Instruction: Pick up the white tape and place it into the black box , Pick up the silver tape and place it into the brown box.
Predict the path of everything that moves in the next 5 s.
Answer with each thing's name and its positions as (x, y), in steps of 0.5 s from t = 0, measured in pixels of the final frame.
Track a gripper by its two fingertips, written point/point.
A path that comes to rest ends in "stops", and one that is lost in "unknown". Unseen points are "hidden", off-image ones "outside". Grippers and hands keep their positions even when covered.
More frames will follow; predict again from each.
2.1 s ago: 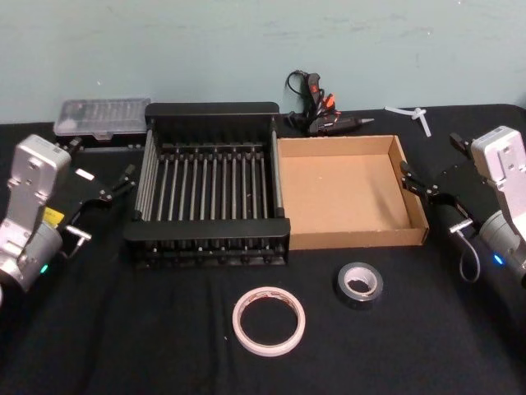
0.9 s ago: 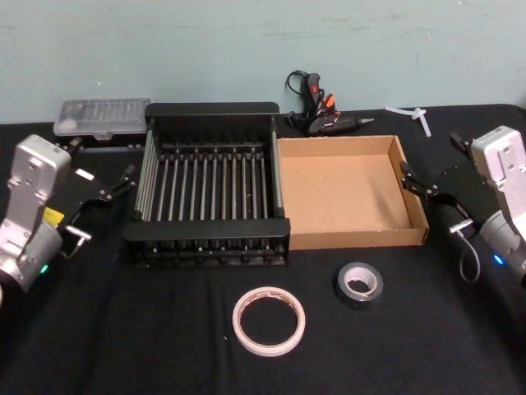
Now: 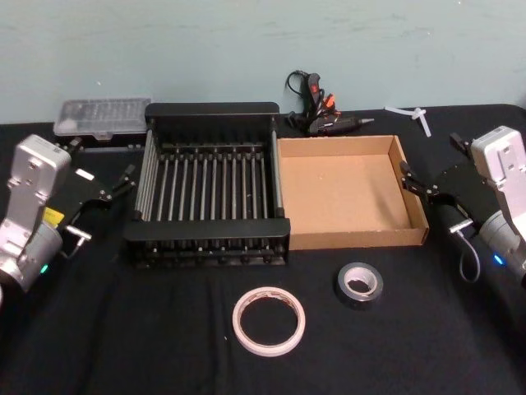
robot's right gripper: (401, 159)/(448, 135) (400, 164)/(446, 140) (401, 181)/(448, 158) (398, 222)/(444, 198) (390, 267)/(434, 244) (373, 279)/(416, 256) (366, 272)/(409, 249) (356, 270)/(398, 247) (353, 271)/(395, 248) (353, 271)/(395, 249) (358, 267)/(389, 251)

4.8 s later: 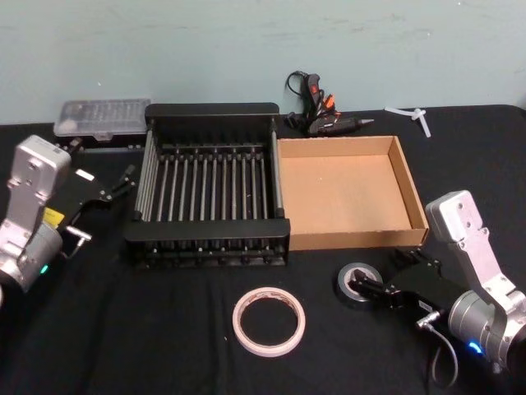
silver tape roll: (360, 285) (362, 282) (367, 281) (366, 258) (364, 234) (360, 204) (353, 164) (340, 162) (340, 166) (342, 176) (343, 178)
robot's right gripper: (354, 270)/(393, 249) (364, 264)/(384, 254) (373, 261)/(379, 258) (373, 256)/(379, 252) (371, 228)/(378, 224) (370, 176)/(376, 173) (364, 138)/(371, 135) (348, 142)/(355, 140) (348, 146)/(354, 143) (339, 148)/(361, 139) (330, 152)/(370, 136)

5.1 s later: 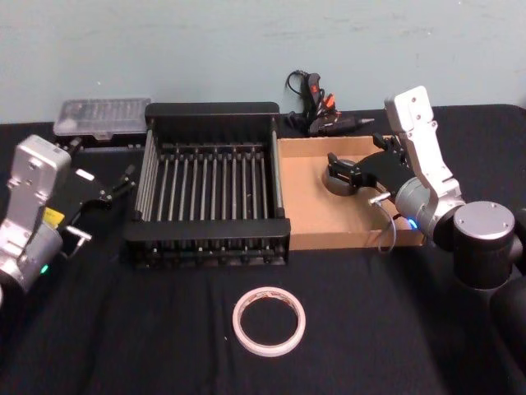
robot's right gripper: (329, 152)/(371, 135) (331, 150)/(374, 133) (340, 157)/(382, 136) (346, 206)/(386, 176) (326, 265)/(361, 228) (297, 286)/(329, 245) (276, 298)/(305, 254) (266, 301)/(294, 259) (264, 304)/(292, 262) stops

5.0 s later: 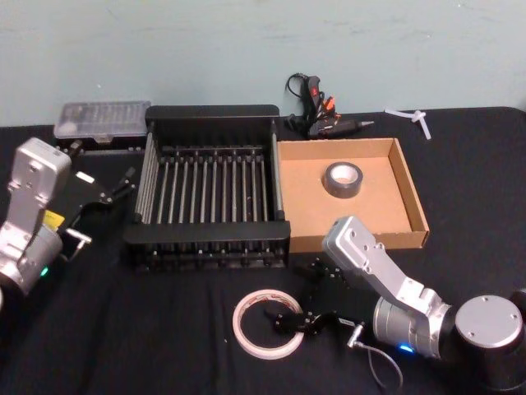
white tape roll: (269, 322) (269, 322) (272, 319) (275, 316) (276, 309) (274, 286) (260, 228) (240, 185) (227, 169) (226, 174) (233, 195)
robot's right gripper: (264, 306)/(293, 264) (267, 300)/(289, 269) (275, 290)/(283, 278) (279, 287)/(282, 282) (278, 282)/(282, 277) (279, 252)/(283, 246) (268, 196)/(272, 191) (249, 151)/(253, 147) (236, 137)/(240, 133) (237, 150)/(241, 147) (234, 150)/(242, 143)

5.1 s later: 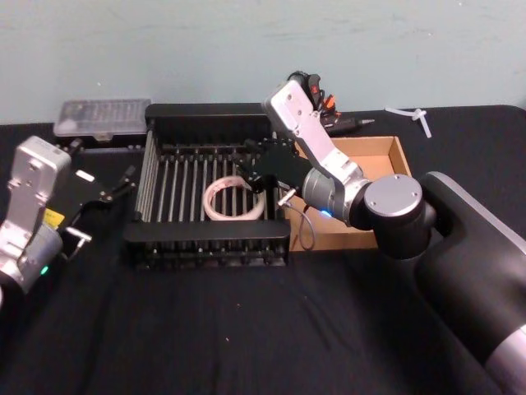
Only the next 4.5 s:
robot's right gripper: (232, 151)/(243, 142) (223, 158)/(250, 134) (219, 162)/(254, 131) (226, 150)/(263, 120) (270, 121)/(311, 94) (334, 114)/(380, 92) (359, 144)/(405, 125) (362, 152)/(407, 134) stops

